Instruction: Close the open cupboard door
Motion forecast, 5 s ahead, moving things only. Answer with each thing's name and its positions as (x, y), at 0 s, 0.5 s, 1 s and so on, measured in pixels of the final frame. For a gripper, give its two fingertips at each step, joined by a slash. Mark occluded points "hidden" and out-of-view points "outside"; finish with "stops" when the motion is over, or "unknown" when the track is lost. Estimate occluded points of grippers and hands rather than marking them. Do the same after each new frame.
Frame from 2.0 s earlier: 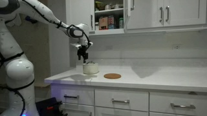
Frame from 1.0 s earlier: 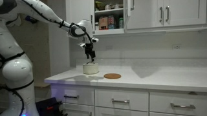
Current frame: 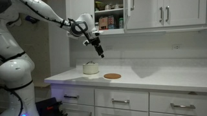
gripper: (103, 57)/(100, 55) (106, 53)/(104, 52) (109, 47)/(105, 47) (115, 41)/(107, 43) (126, 32)/(115, 36) (131, 23)/(121, 28) (136, 9)/(126, 17) (140, 1)/(130, 10) outside/(135, 2) outside/(137, 2) outside

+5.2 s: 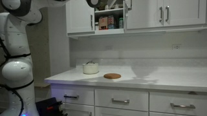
white cupboard door: (126, 11) (126, 11) (125, 11) (123, 11) (122, 11) (120, 12) (114, 13) (112, 14) (111, 14) stops
gripper: outside (133, 1)/(133, 1) (128, 7)/(128, 7) (125, 8)/(125, 8) (125, 8)/(125, 8) (117, 10)/(117, 11) (106, 14)/(106, 14) (98, 18)/(98, 18) (95, 31)/(95, 31) (96, 43)/(94, 43) (101, 42)/(95, 42)

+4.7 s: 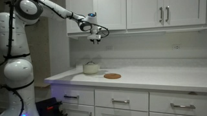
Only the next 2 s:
gripper: (98, 44)/(94, 44) (102, 40)/(95, 41) (100, 37)/(93, 38) (98, 37)/(91, 38) (98, 37)/(91, 38)

